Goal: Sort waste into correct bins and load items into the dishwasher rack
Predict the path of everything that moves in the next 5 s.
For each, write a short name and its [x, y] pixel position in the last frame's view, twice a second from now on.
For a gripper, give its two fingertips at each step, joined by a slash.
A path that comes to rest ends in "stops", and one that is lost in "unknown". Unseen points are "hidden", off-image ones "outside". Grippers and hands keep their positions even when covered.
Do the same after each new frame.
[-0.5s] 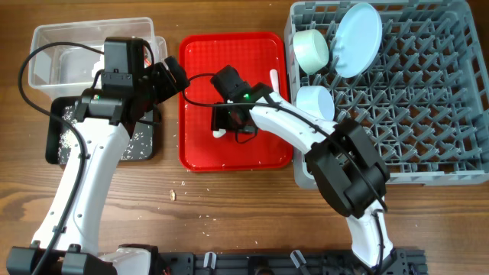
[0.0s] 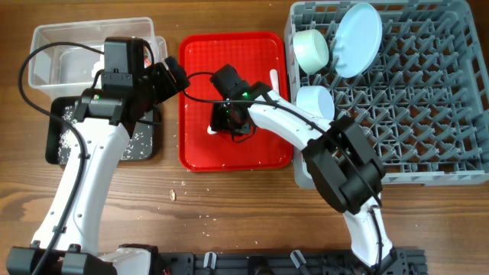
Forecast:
white plastic spoon: [225, 112] [227, 113] [229, 113] [230, 113] [230, 115] [246, 98] [315, 93] [352, 110] [351, 125] hidden hidden
robot's right gripper: [214, 129]/[224, 131] [214, 117]/[231, 123] [228, 91]/[238, 95] [225, 115]/[237, 120] [226, 123]/[236, 124] [236, 119]/[237, 119] [326, 69]/[327, 69] [347, 119]/[371, 121] [272, 65]/[289, 63] [261, 85]/[277, 85] [267, 97]/[277, 97]

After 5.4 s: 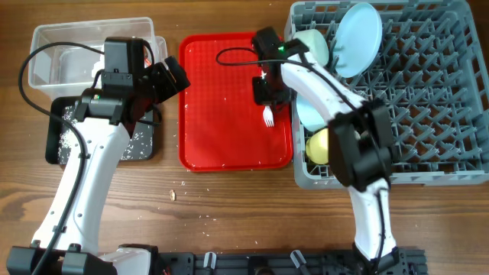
white plastic fork: [266, 101] [353, 103] [359, 123] [345, 127] stops
robot's left gripper: [150, 91]/[183, 72] [150, 91]/[183, 72] [150, 91]/[183, 72] [150, 91]/[183, 72] [150, 92]/[183, 72] [150, 92]/[183, 72] [150, 92]/[183, 72] [150, 92]/[183, 72] [144, 94]/[182, 91] [135, 143]/[173, 145] [134, 145]/[172, 147]
robot's right gripper: [266, 102]/[268, 102] [381, 85]/[383, 85] [353, 117]/[376, 119] [331, 83]/[362, 109] [352, 65]/[395, 73] [340, 131]/[382, 124] [339, 143]/[377, 138] stops

